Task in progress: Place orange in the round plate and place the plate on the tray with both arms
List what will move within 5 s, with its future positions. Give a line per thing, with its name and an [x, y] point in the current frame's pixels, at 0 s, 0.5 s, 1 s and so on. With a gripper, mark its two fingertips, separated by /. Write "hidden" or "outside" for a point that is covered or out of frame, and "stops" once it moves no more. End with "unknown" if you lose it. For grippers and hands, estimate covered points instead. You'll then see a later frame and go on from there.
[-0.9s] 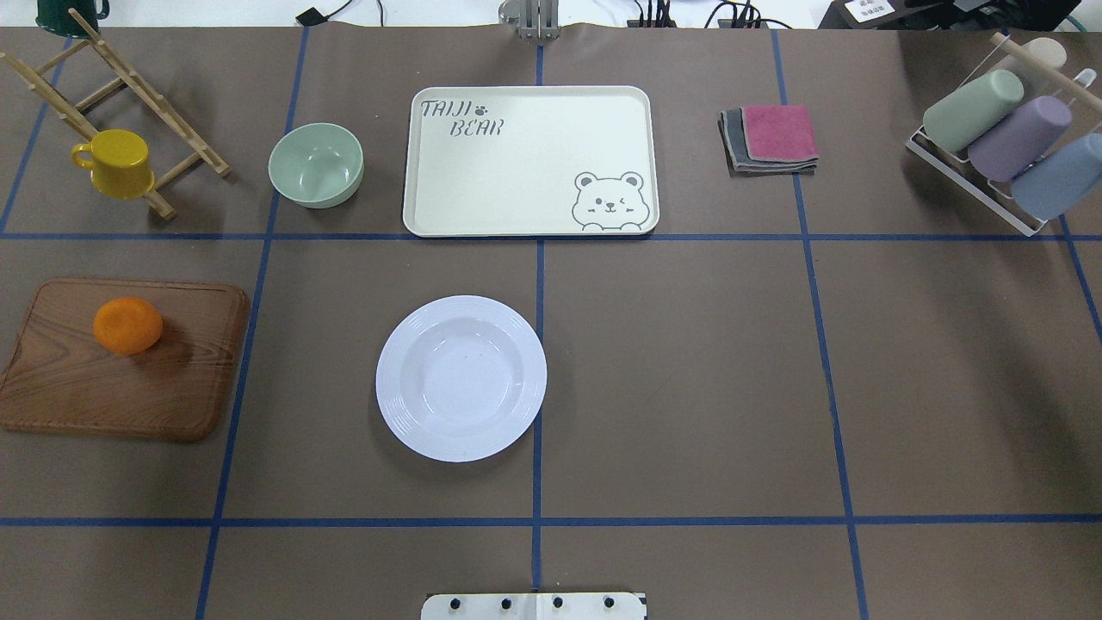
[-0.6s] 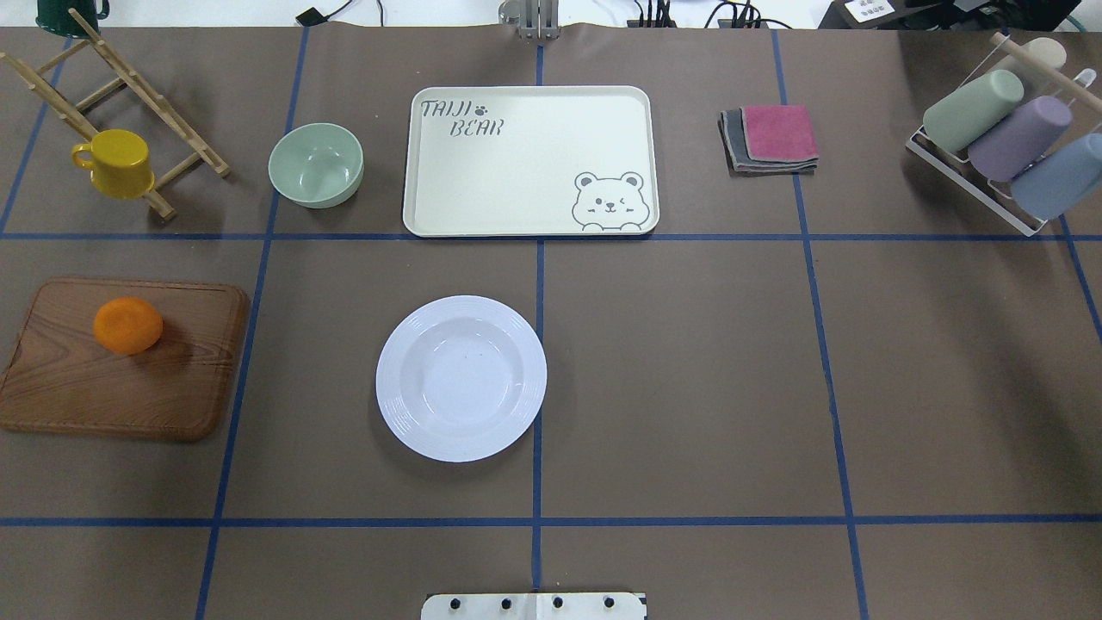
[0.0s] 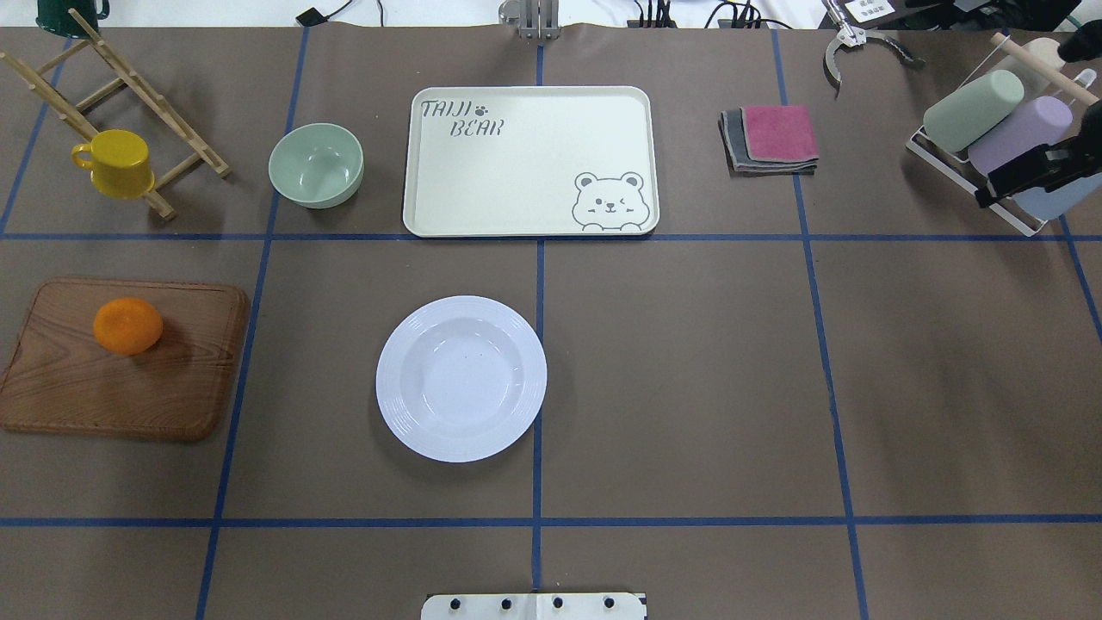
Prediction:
orange: [127, 325] [127, 325] [127, 325] [127, 325] [128, 325] [129, 325] [130, 325] [186, 328] [273, 332] [361, 336] [396, 354]
robot's left gripper: outside outside outside/[63, 257] [47, 280]/[114, 273] [72, 300]/[139, 290] [83, 311]/[149, 302] [97, 323]/[161, 314] [133, 310]/[188, 301] [258, 298]/[312, 282] [349, 333]/[403, 314] [367, 354]/[422, 336]
robot's right gripper: [985, 204]/[1046, 189] [861, 220]/[914, 214] [775, 234]/[824, 246] [691, 248]/[727, 279] [651, 282]/[686, 313] [644, 291]/[679, 321] [639, 294]/[674, 324] [586, 307]/[622, 337] [536, 351]/[573, 371] [531, 358]/[567, 375] [512, 362]/[548, 378]

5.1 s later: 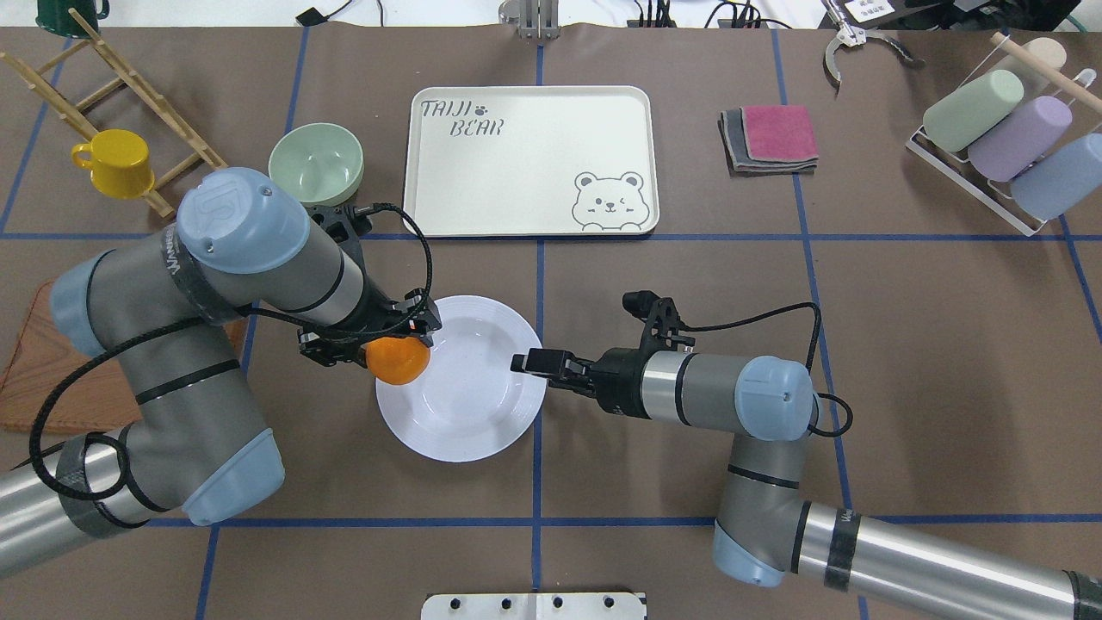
orange: [398, 356] [442, 382] [409, 379] [403, 334] [412, 272] [465, 159] [526, 128] [536, 140] [548, 149] [557, 151] [550, 144]
white round plate: [462, 377] [458, 377] [445, 374] [436, 346] [441, 297] [487, 188] [539, 155] [553, 166] stops
robot's left gripper: [368, 356]/[424, 338] [371, 361]/[431, 343] [372, 360]/[434, 341] [360, 344]/[426, 324] [249, 286]/[318, 279] [169, 258]/[239, 260] [132, 250]/[202, 256] [124, 245]/[194, 250] [119, 243]/[189, 249] [64, 235]/[132, 250] outside/[1, 242]
robot's right gripper: [510, 363]/[546, 378] [496, 366]/[529, 380] [497, 366]/[506, 370] [492, 355]/[493, 356] [496, 302]/[498, 304] [535, 205]/[536, 207] [576, 181]/[577, 184] [582, 179]/[594, 202] [599, 176]/[650, 208] [742, 128]/[807, 135] [961, 84]/[1041, 74]

